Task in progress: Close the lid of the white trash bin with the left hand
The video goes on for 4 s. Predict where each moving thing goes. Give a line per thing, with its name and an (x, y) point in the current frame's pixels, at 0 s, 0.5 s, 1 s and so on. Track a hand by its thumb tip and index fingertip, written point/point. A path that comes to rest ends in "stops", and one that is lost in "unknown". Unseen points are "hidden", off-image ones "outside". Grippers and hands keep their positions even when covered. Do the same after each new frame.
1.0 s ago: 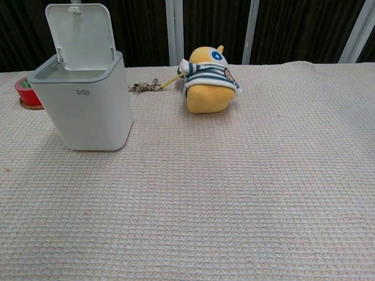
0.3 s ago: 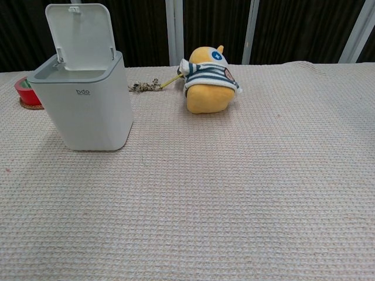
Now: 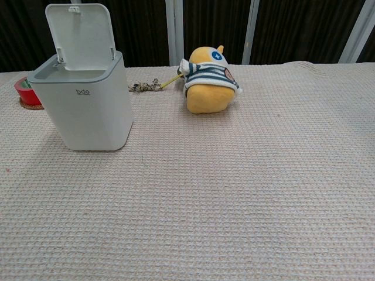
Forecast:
white trash bin lid: (81, 37) (81, 37) (81, 37) (81, 37) (75, 40) (74, 62) (76, 66) stops
left robot hand: outside outside outside (59, 13)/(73, 12) (47, 18)/(61, 19) (39, 57)/(64, 61) (45, 65)/(70, 68) (39, 56)/(64, 51) (10, 76)/(33, 41)

